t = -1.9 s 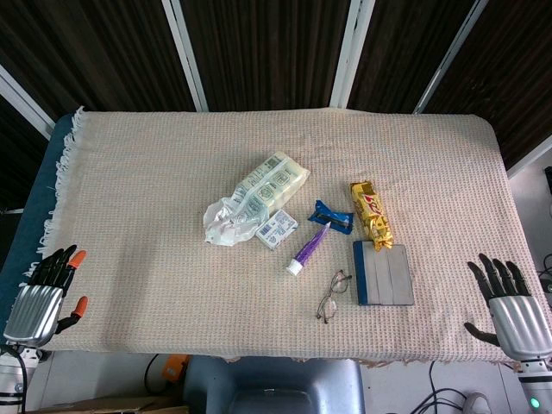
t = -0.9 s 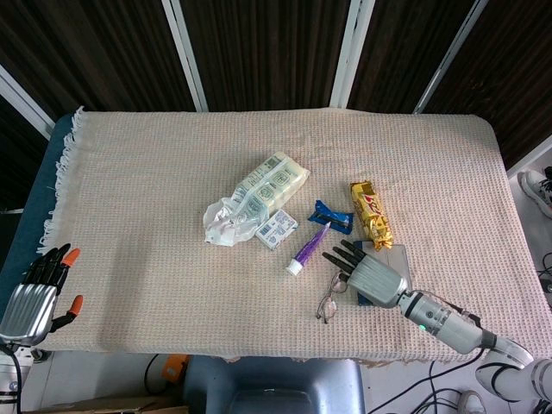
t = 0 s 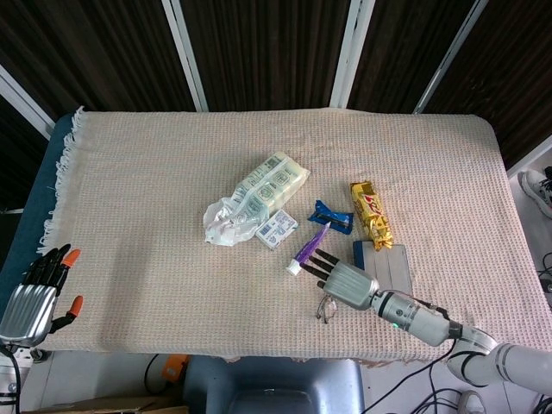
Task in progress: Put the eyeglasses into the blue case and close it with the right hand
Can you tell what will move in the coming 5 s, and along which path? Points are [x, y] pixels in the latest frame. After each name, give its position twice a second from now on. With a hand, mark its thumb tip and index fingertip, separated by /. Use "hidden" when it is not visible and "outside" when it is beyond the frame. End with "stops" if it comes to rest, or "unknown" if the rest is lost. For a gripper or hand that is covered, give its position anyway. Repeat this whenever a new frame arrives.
thin-framed eyeglasses: [334, 296] [333, 297] [330, 293] [330, 288] [348, 282] [397, 272] [400, 271] [384, 275] [374, 279] stops
left robot hand: [79, 298]/[78, 251] [80, 298]/[78, 252] [78, 298]/[77, 252] [78, 298]/[78, 252] [81, 298]/[82, 253] [87, 296]/[89, 251] stops
right robot hand: [319, 284]/[301, 265] [313, 285]/[295, 267] [314, 286]/[294, 267] [315, 282]/[295, 261] [336, 276]/[314, 252] [387, 267]/[365, 244] [390, 267]/[367, 247] [374, 272]/[350, 254] [361, 275]/[337, 260] [353, 272]/[332, 256] [352, 262]/[335, 246]

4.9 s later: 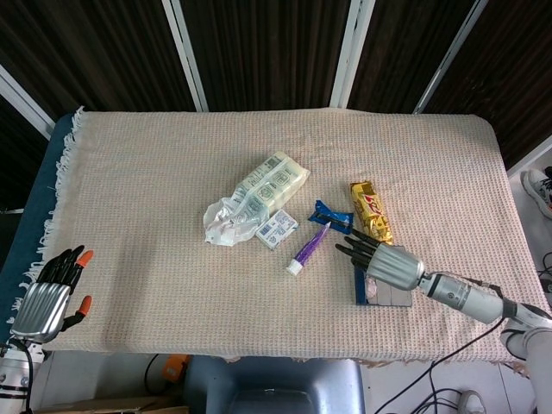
thin-framed eyeglasses: [372, 279] [372, 279] [370, 279] [366, 279] [342, 282] [338, 281] [338, 281] [338, 281] [338, 281] [338, 281] [331, 277]
blue glasses case with grey lining: [382, 274] [382, 274] [382, 274] [378, 276] [356, 280] [353, 280] [353, 280] [353, 280] [353, 280] [353, 280] [346, 277]
right robot hand: [353, 261]/[336, 246] [347, 265]/[328, 248] [341, 266]/[319, 248] [333, 268]/[310, 252] [314, 268]/[292, 249] [321, 261]/[305, 242] [360, 280]/[338, 260] [367, 279]/[347, 260] [360, 284]/[340, 266] [358, 281]/[339, 263] [355, 282]/[336, 263]

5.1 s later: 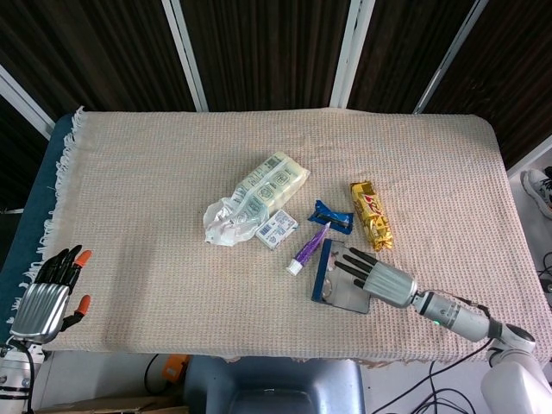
thin-framed eyeglasses: [330, 276] [320, 269] [321, 268] [327, 271] [342, 285] [344, 289] [340, 285] [336, 281] hidden hidden hidden
blue glasses case with grey lining: [345, 277] [334, 270] [332, 268] [337, 271] [348, 286] [345, 290] [342, 284] [338, 279] stops
purple tube with white cap: [308, 249] [301, 240] stops
left robot hand: [87, 297]/[90, 252] [84, 295]/[85, 250] [83, 296]/[84, 251] [82, 298]/[83, 252] [82, 298]/[84, 253] [82, 298]/[84, 253] [82, 298]/[84, 253] [83, 298]/[84, 253] [82, 298]/[84, 253] [80, 299]/[82, 254] [76, 295]/[75, 250]
right robot hand: [354, 282]/[336, 263] [345, 276]/[326, 256] [340, 273]/[322, 255] [341, 277]/[324, 260] [352, 297]/[333, 278] [346, 295]/[325, 274] [337, 285]/[317, 263] [330, 277]/[311, 255] [324, 265]/[309, 243] [324, 255]/[311, 234] [367, 288]/[344, 244]

